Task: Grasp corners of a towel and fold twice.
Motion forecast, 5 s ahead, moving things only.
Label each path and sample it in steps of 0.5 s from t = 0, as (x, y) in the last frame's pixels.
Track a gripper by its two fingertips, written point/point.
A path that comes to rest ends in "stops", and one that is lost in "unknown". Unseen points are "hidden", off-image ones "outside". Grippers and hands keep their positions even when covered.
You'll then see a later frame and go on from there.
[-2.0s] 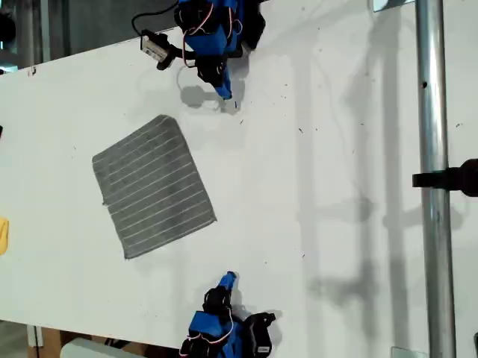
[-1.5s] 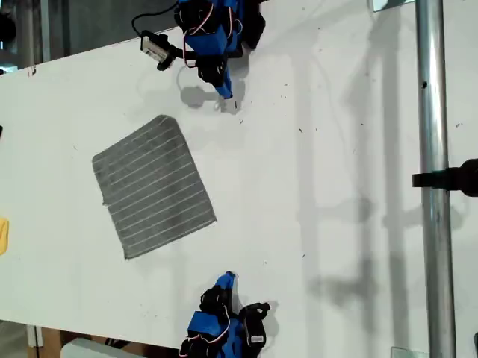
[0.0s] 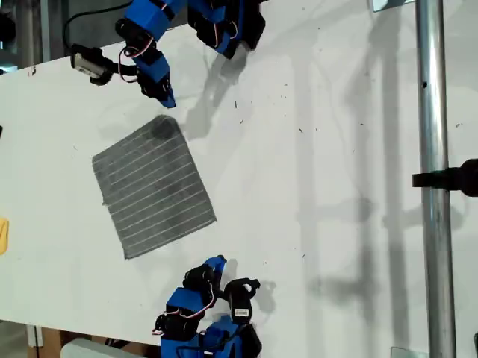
robot's left gripper: (219, 252)/(219, 252) (213, 250)/(213, 250) (207, 248)/(207, 248) (207, 249)/(207, 249) (208, 250)/(208, 250) (206, 250)/(206, 250) (205, 245)/(205, 245) (186, 222)/(186, 223) (185, 217)/(176, 237) (199, 208)/(190, 227) (204, 207)/(198, 221)
robot's right gripper: (169, 100)/(169, 100) (141, 108)/(141, 109) (136, 103)/(135, 117) (139, 103)/(142, 125) (152, 110)/(158, 129) (160, 112)/(162, 117) (162, 117)/(162, 117) (163, 119)/(163, 119) stops

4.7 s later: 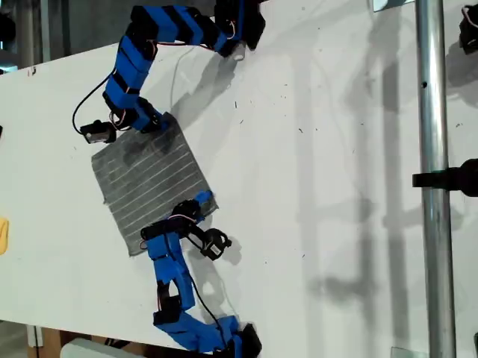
gray striped towel: (153, 183) (152, 185) (152, 187) (186, 191) (225, 195) (203, 193) (182, 191) (188, 191) (191, 185) stops
robot's left gripper: (202, 207)/(194, 224) (204, 207)/(201, 215) (207, 214)/(207, 214) (230, 228)/(230, 229) (266, 249)/(266, 249) (213, 243)/(213, 244) (185, 247)/(185, 248) (202, 245)/(202, 246) (208, 251)/(205, 263) (199, 272)/(200, 296) (232, 271)/(233, 280)
robot's right gripper: (163, 121)/(164, 121) (161, 122)/(162, 123) (165, 123)/(165, 124) (199, 128)/(200, 128) (249, 130)/(250, 131) (182, 134)/(182, 134) (150, 138)/(150, 138) (181, 137)/(181, 138) (186, 128)/(187, 132) (174, 105)/(175, 125) (202, 85)/(196, 104)

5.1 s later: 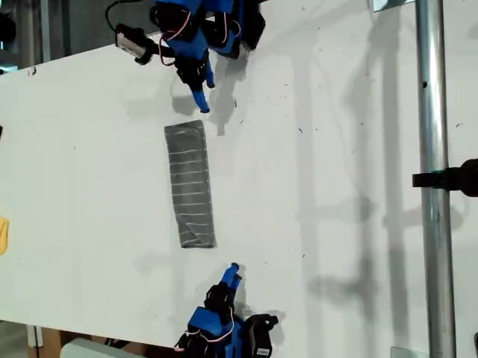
gray striped towel: (190, 183) (190, 183) (190, 183) (191, 184) (192, 186) (200, 170) (212, 135) (212, 150) stops
robot's right gripper: (209, 85)/(203, 104) (217, 84)/(212, 102) (190, 92)/(188, 122) (184, 108)/(182, 137) (186, 137)/(184, 157) (197, 123)/(197, 124) (192, 106)/(192, 107) (193, 151)/(193, 164) (159, 140)/(159, 141) (210, 91)/(210, 91) (220, 92)/(219, 94)

